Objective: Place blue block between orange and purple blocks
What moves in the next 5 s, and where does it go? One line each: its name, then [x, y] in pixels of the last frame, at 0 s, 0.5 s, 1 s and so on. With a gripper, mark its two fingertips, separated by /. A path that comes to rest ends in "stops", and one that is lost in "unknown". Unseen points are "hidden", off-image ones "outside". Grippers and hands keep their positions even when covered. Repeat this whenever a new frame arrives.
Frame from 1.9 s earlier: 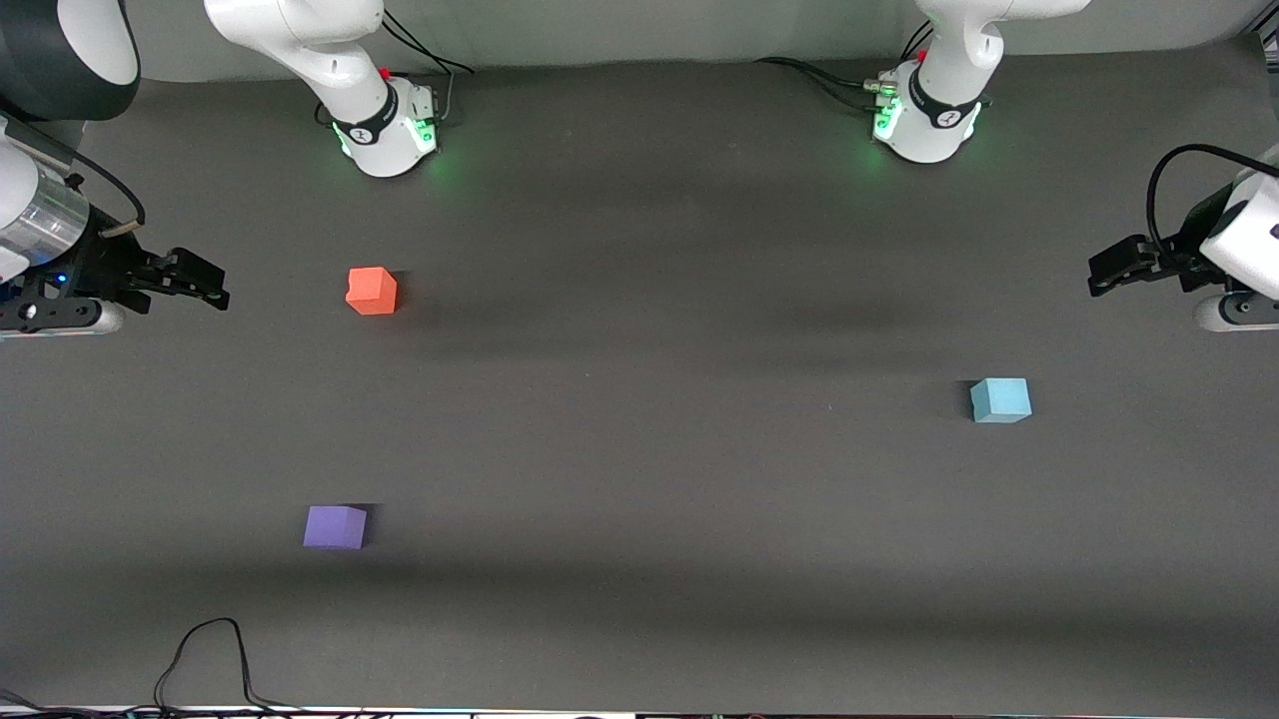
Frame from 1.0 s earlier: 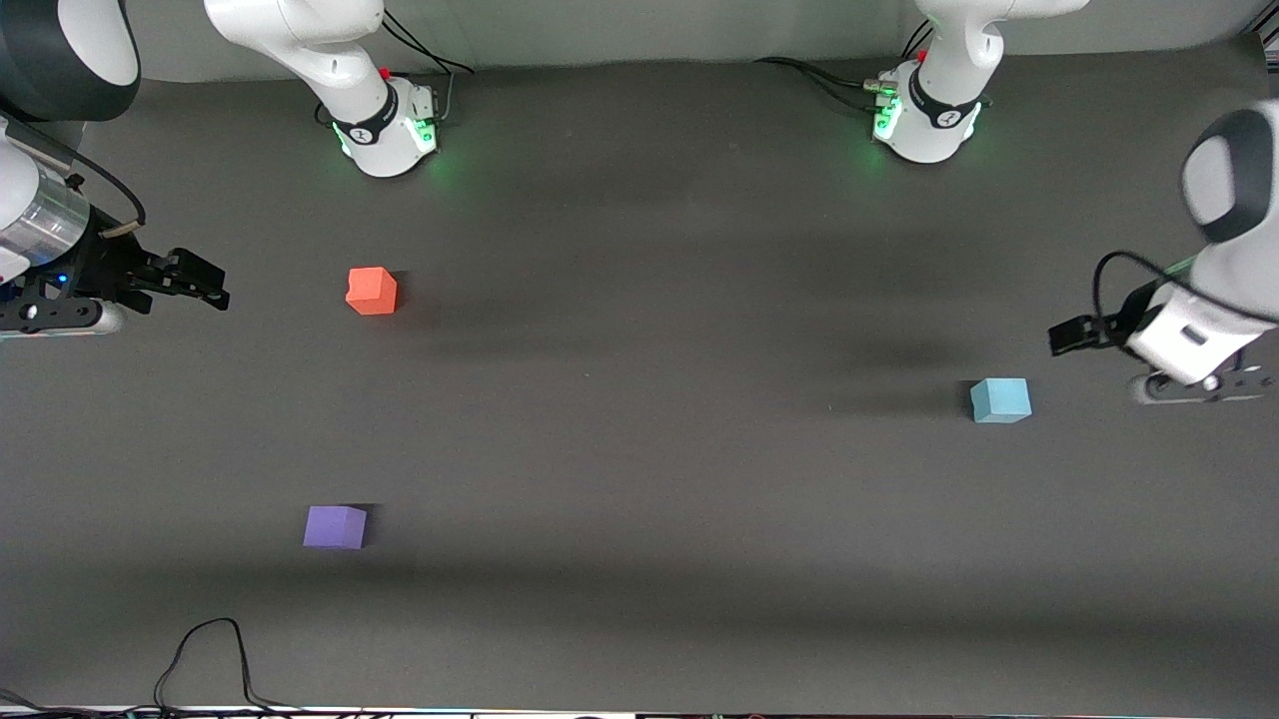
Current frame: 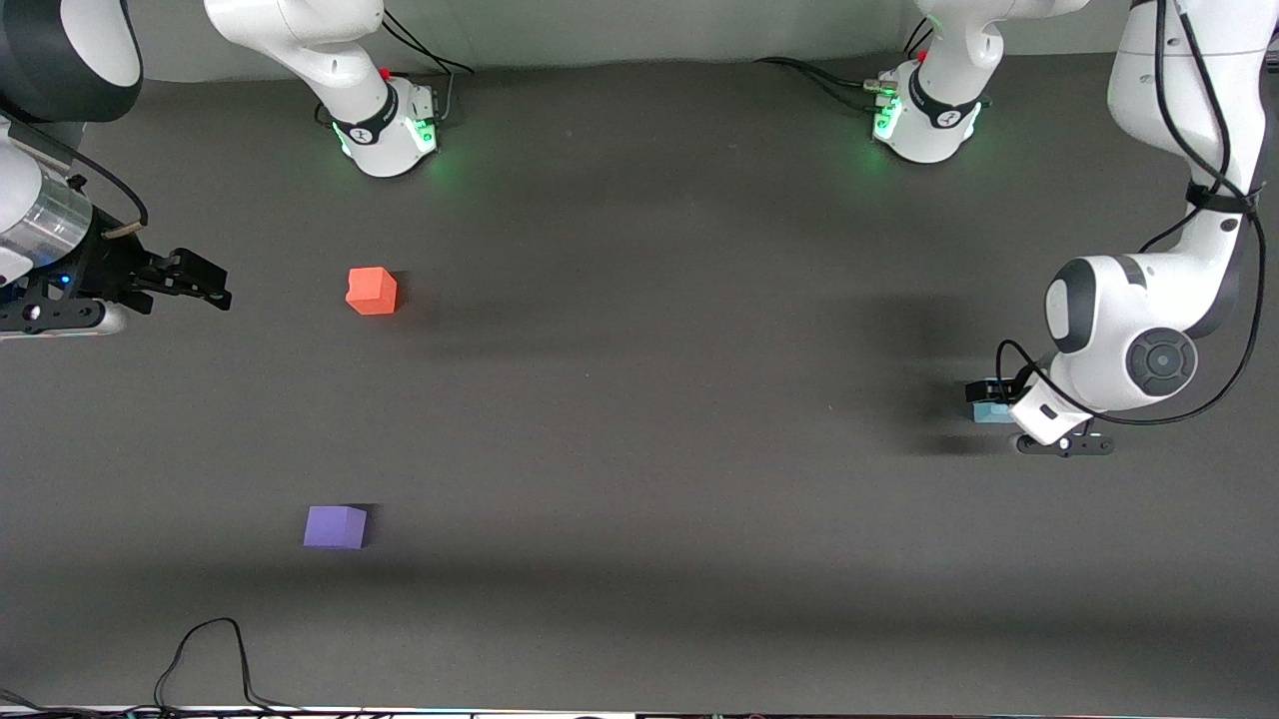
light blue block: [1001, 399] [1001, 399] [1018, 396] [1063, 335] [1056, 295] [903, 323] [751, 352] [660, 373] stops
robot's left gripper: [975, 397]/[1032, 397] [977, 399]/[1026, 399] [996, 398]/[1031, 397] [1084, 294]/[1129, 293] [998, 284]/[1048, 282] [745, 302]/[790, 295] [666, 328]/[707, 320] [632, 371]/[664, 365] [633, 379]/[669, 372] [648, 391]/[705, 381] [859, 392]/[936, 385]
robot's right gripper: [153, 306]/[225, 303] [147, 306]/[219, 303] [111, 282]/[187, 280] [144, 278]/[214, 275] [136, 280]/[208, 277] [140, 281]/[213, 278] [163, 288]/[200, 287] [143, 291]/[212, 290] [133, 290]/[204, 290] [134, 290]/[205, 290] [171, 297]/[242, 292]

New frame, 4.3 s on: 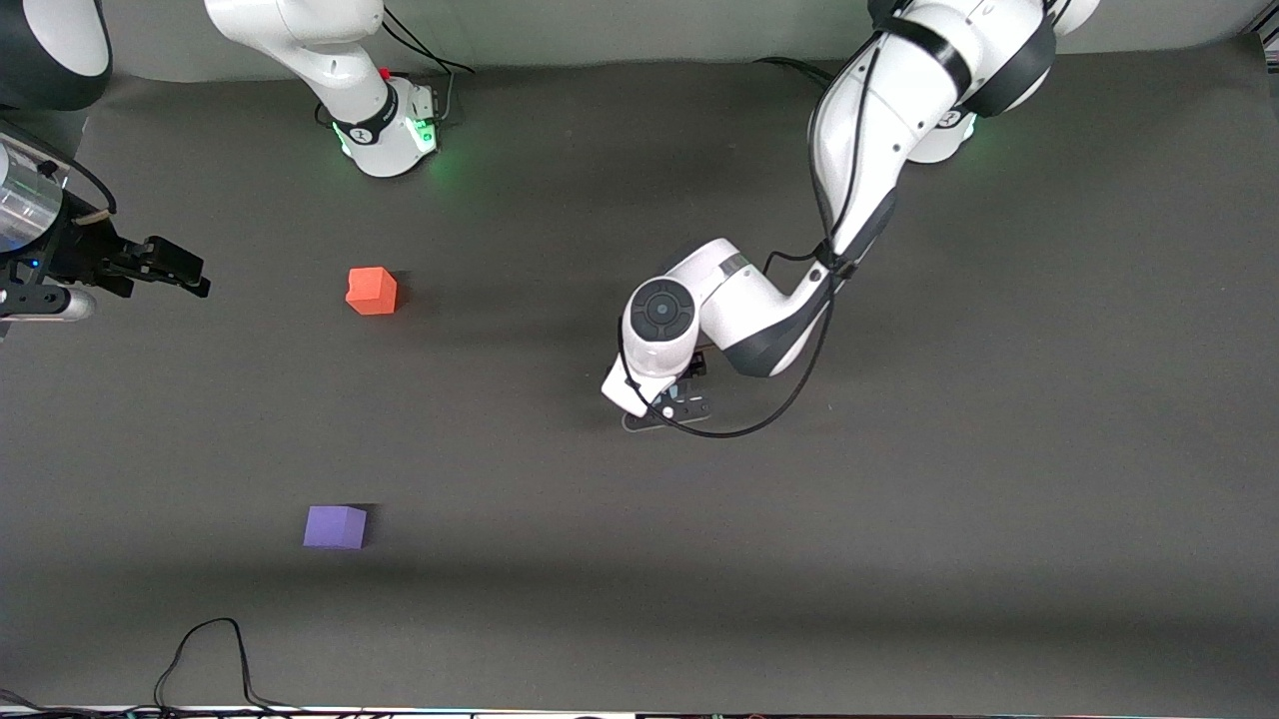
light blue block: [653, 379] [653, 379] [653, 379] [653, 379] [653, 379] [653, 379] hidden hidden hidden hidden [616, 387]
robot's left gripper: [628, 388]/[681, 378] [768, 397]/[838, 388] [968, 379]/[1052, 372] [1117, 350]/[1205, 344] [1105, 315]/[1189, 308] [1103, 316]/[1187, 309] [1108, 321]/[1189, 313] [1106, 319]/[1188, 312] [1105, 319]/[1187, 311] [1105, 318]/[1186, 310] [1089, 322]/[1168, 308]
robot's right gripper: [134, 290]/[204, 290] [148, 292]/[219, 291] [230, 307]/[301, 295] [360, 350]/[428, 330] [513, 366]/[576, 348] [629, 385]/[685, 373] [627, 398]/[679, 392] [634, 400]/[687, 393] [633, 395]/[685, 389] [640, 389]/[674, 385] [597, 403]/[631, 403]

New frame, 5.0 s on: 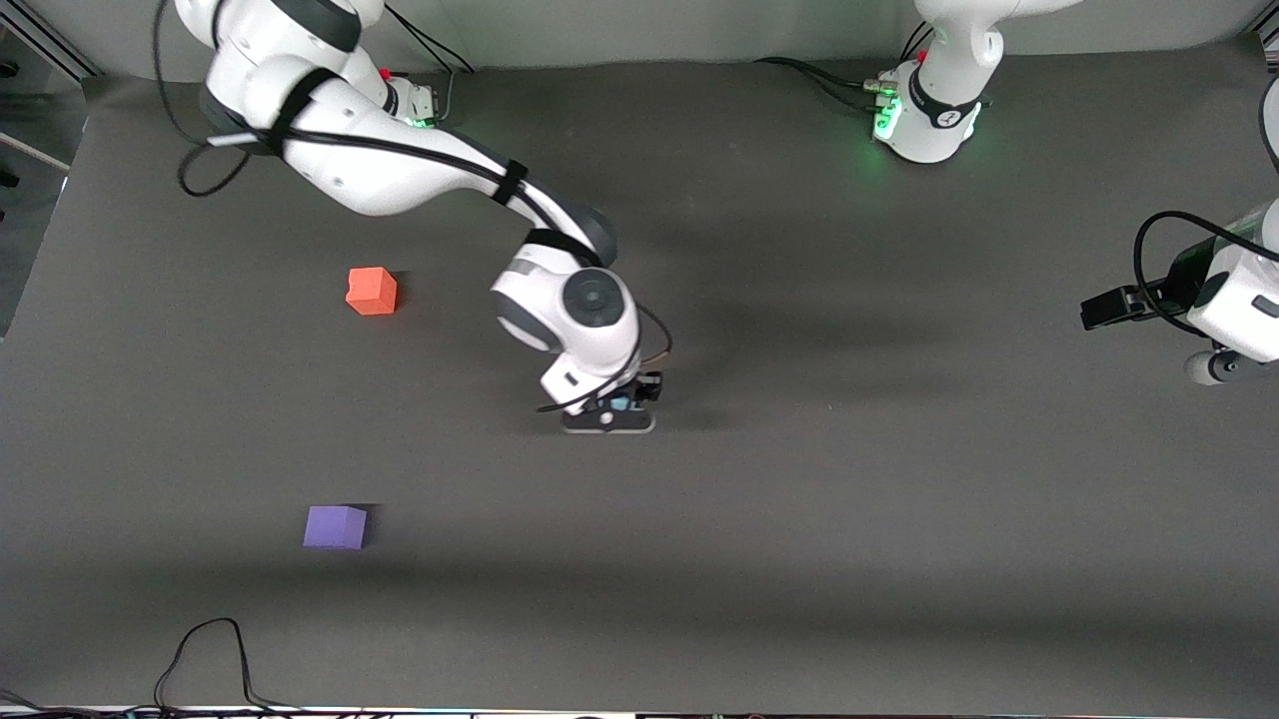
light blue block: [618, 387] [491, 389] [364, 391] [343, 389] [349, 391] [351, 393] [353, 397] [360, 397] stops
robot's right gripper: [597, 403]/[631, 403] [446, 419]/[485, 419] [325, 404]/[360, 405] [328, 398]/[360, 399] [335, 400]/[366, 402] [334, 403]/[365, 405] [337, 407]/[368, 410] [340, 409]/[372, 412] [326, 411]/[375, 416] [295, 411]/[349, 415] [211, 338]/[275, 340]

